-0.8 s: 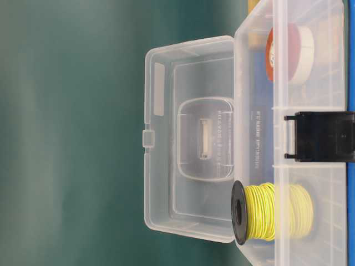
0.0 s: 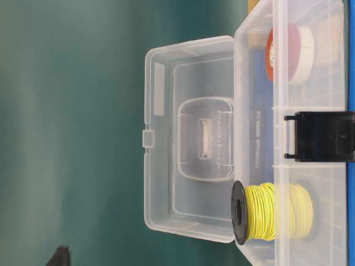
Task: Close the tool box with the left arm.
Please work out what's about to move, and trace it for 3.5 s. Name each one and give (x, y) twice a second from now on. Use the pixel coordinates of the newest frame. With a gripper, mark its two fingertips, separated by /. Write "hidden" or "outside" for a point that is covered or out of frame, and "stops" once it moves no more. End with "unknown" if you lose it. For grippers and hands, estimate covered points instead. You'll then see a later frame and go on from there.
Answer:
clear plastic toolbox lid: (190, 139) (190, 139) (190, 139) (187, 139) (179, 139) (183, 138) (209, 136) (236, 134)
robot gripper: (67, 247)/(62, 247) (114, 191)/(111, 190) (149, 174)/(146, 172) (161, 169)/(158, 166) (140, 166)/(136, 162) (129, 177)/(124, 168) (139, 216)/(133, 197) (148, 254)/(143, 225)

